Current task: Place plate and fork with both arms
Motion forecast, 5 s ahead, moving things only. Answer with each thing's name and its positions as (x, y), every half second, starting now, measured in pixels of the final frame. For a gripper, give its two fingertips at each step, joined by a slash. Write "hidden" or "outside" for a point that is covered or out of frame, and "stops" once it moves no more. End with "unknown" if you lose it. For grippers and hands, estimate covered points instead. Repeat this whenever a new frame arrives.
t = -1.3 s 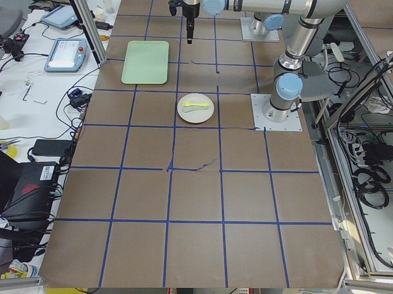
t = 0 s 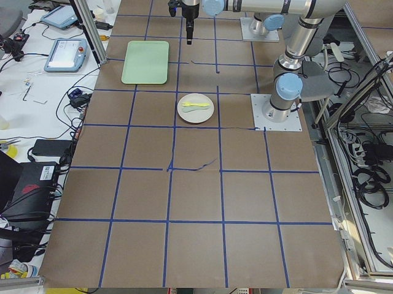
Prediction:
white round plate: (195, 108) (195, 108) (195, 108) (195, 108) (195, 108) (195, 108) (195, 108) (195, 108) (195, 107) (189, 100) (172, 78)
robot's left gripper: (189, 45)/(189, 34) (189, 45)/(189, 34) (189, 45)/(189, 34) (188, 48)/(188, 37) (187, 71)/(187, 58) (187, 78)/(188, 66) (190, 114)/(190, 101) (195, 129)/(195, 117) (196, 127)/(196, 125) (191, 117)/(191, 116) (174, 91)/(174, 91)

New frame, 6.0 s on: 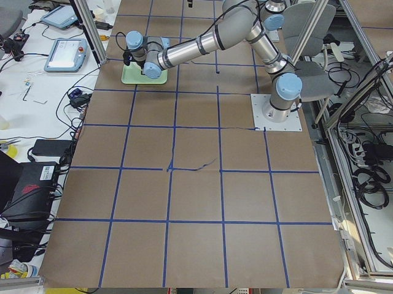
robot's left gripper: (147, 72)/(147, 72) (146, 73)/(147, 69) (152, 65)/(154, 53) (173, 46)/(174, 33) (191, 41)/(190, 28) (193, 43)/(193, 31) (193, 43)/(193, 31) (193, 44)/(193, 32) (194, 45)/(194, 34) stops
robot's right gripper: (189, 11)/(191, 2) (189, 11)/(191, 2) (189, 11)/(191, 2) (189, 10)/(191, 2) (188, 10)/(190, 2) (184, 12)/(186, 4) (165, 22)/(167, 15) (152, 45)/(154, 38) (152, 53)/(154, 48) (152, 57)/(153, 53) (152, 61)/(153, 57)

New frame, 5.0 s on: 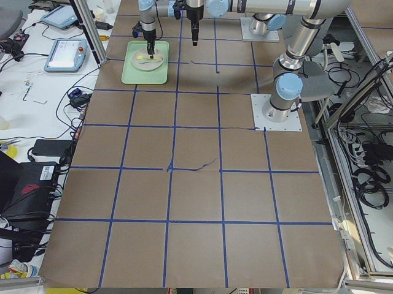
yellow plastic fork: (148, 58) (148, 56) (148, 54) (145, 42) (145, 39) (148, 42) stops
robot's right gripper: (152, 61)/(153, 57) (152, 62)/(153, 58) (153, 60)/(153, 59) (150, 48)/(150, 48) (150, 45)/(151, 44) (153, 50)/(154, 48) (157, 46)/(157, 39) (169, 28)/(169, 20) (183, 8)/outside (185, 2)/outside (186, 2)/outside

